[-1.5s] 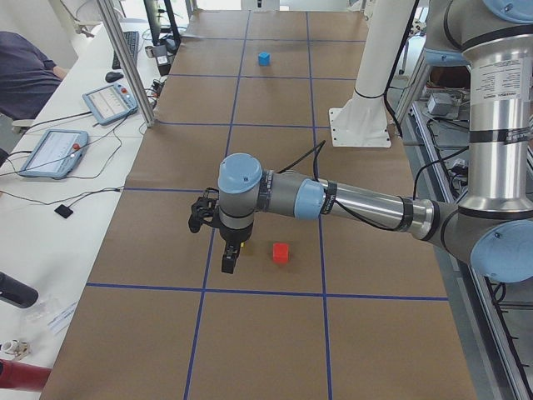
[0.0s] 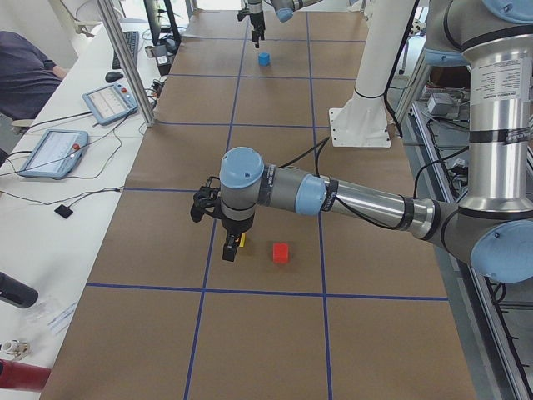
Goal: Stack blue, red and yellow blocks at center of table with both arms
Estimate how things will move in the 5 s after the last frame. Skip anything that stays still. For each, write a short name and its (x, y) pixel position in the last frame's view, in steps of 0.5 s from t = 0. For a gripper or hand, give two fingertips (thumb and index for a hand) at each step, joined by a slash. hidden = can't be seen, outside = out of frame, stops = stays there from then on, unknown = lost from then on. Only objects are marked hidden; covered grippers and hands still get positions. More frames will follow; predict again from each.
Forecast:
blue block: (264, 59) (264, 59) (263, 58) (261, 57) (258, 67) (255, 86) (253, 105) (256, 113) (259, 119) (260, 121) (261, 123)
robot's right gripper: (259, 50)/(264, 43) (262, 56)/(266, 48) (265, 62)/(269, 53) (265, 63)/(268, 57) (256, 60)/(258, 55) (251, 79)/(251, 73) (256, 110)/(256, 104) (262, 120)/(262, 114) (262, 122)/(263, 115) (263, 125)/(264, 118) (263, 127)/(264, 118)

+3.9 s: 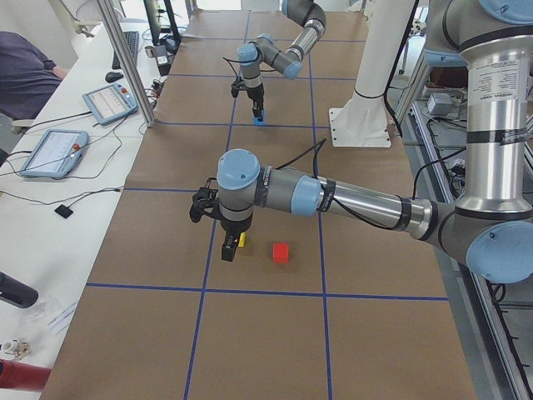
red block: (281, 252) (281, 252) (281, 252) (281, 252) (281, 252) (281, 252) (281, 253) (281, 253) (281, 253) (280, 239) (279, 215)
robot's left gripper: (230, 257)/(239, 229) (230, 257)/(239, 229) (229, 256)/(239, 229) (226, 252)/(236, 225) (227, 236)/(235, 211) (254, 248)/(257, 223) (271, 253)/(270, 230) (279, 264)/(277, 241) (283, 268)/(282, 246) (283, 261)/(282, 248) (285, 237)/(284, 225)
robot's right gripper: (262, 122)/(263, 115) (263, 125)/(264, 118) (263, 126)/(264, 118) (259, 124)/(261, 113) (239, 97)/(243, 88) (231, 75)/(233, 67) stops

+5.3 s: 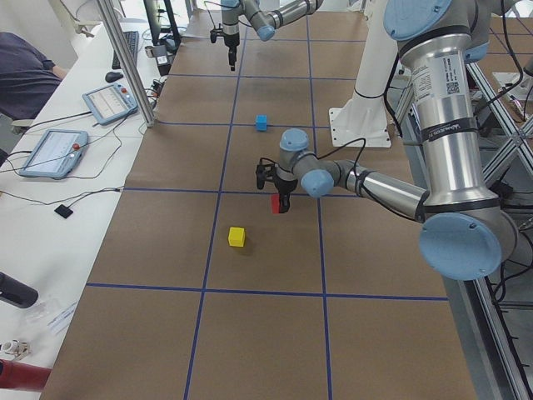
red block: (278, 203) (262, 149) (256, 117) (257, 111) stops
robot's left gripper: (281, 213)/(280, 202) (264, 157)/(264, 148) (258, 123)/(257, 115) (257, 116)/(257, 109) (262, 119)/(263, 111) (264, 119)/(265, 112) (263, 120)/(265, 112) (262, 120)/(263, 113) (261, 121)/(263, 113) (261, 121)/(263, 108) (257, 113)/(259, 100)
robot's right gripper: (234, 73)/(236, 64) (235, 71)/(236, 63) (234, 65)/(235, 56) (234, 49)/(235, 41) (238, 41)/(239, 34) stops

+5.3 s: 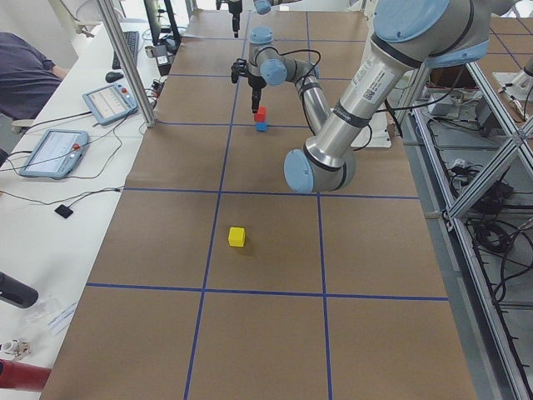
yellow block: (236, 237) (236, 237) (236, 237) (236, 237) (236, 237) (236, 237) (236, 237) (236, 237) (237, 231) (237, 196) (237, 162)
robot's left gripper: (255, 114)/(257, 99) (244, 159)/(248, 142) (238, 214)/(244, 195) (235, 238)/(241, 218) (232, 246)/(237, 226) (228, 246)/(232, 226) (228, 248)/(232, 227) (229, 247)/(233, 227) (232, 246)/(236, 227) (237, 236)/(239, 224) (233, 195)/(235, 183)

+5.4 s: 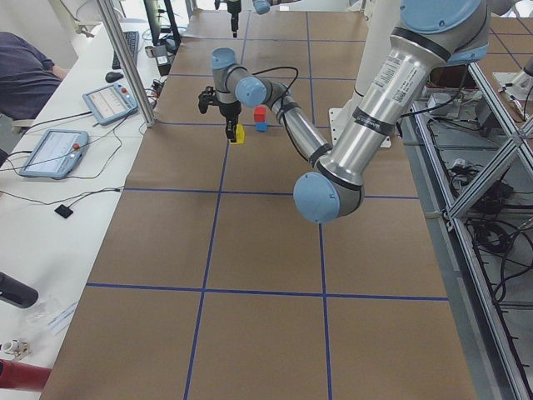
yellow block: (237, 134) (253, 107) (256, 101) (258, 103) stops
robot's left gripper: (234, 143)/(236, 133) (251, 113)/(252, 105) (254, 109)/(255, 101) (256, 111)/(257, 103) (257, 112)/(258, 105) (258, 114)/(259, 104) (257, 111)/(259, 98) (251, 123)/(255, 108) (243, 186)/(249, 168) (226, 259)/(235, 235) (219, 287)/(229, 259)
robot's right gripper: (237, 40)/(238, 32) (237, 40)/(238, 32) (237, 40)/(238, 32) (237, 40)/(238, 32) (237, 40)/(238, 32) (237, 40)/(238, 32) (237, 40)/(238, 32) (237, 39)/(238, 31) (236, 36)/(236, 28) (237, 28)/(239, 20) (243, 21)/(246, 15)

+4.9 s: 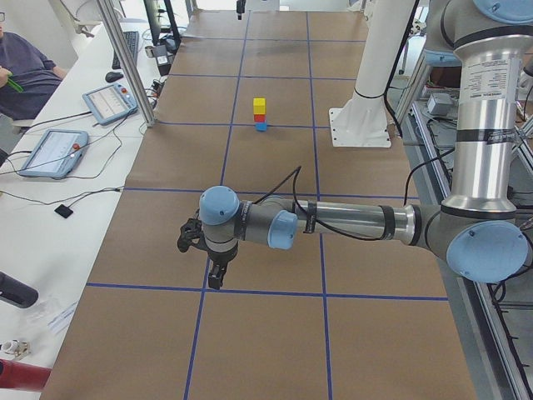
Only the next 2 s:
person's hand: (11, 73)/(8, 80) (14, 75)/(13, 81) (17, 76)/(19, 81) stops
robot's left gripper: (219, 284)/(229, 256) (222, 292)/(231, 263) stops
robot's right gripper: (241, 22)/(244, 16) (248, 18)/(251, 13) (258, 17)/(260, 12) (262, 14)/(264, 9) (261, 13)/(262, 7)

